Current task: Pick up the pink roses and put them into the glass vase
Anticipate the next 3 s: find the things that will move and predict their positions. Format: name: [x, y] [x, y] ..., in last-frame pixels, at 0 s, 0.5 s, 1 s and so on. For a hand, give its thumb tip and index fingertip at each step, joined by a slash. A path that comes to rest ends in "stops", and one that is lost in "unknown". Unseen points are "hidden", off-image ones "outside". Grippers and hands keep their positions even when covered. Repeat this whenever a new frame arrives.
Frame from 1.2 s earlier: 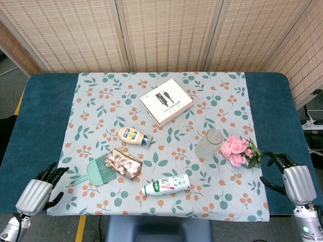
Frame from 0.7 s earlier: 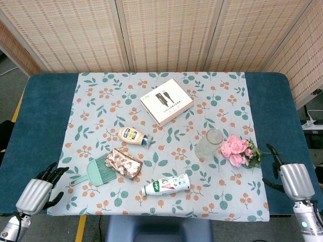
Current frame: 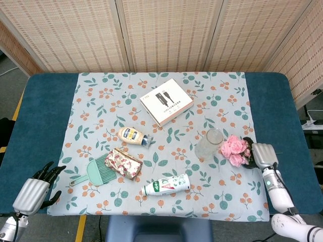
pink rose bouquet: [243, 152] [246, 158] [254, 157] [266, 151] [241, 139] [236, 132] [216, 126]
right robot hand: [244, 165]/[244, 138] [249, 163]/[247, 148] [260, 160]/[257, 146] [273, 161]/[270, 148] [247, 147]/[243, 134] [241, 141]/[238, 129] [225, 145]/[230, 113]

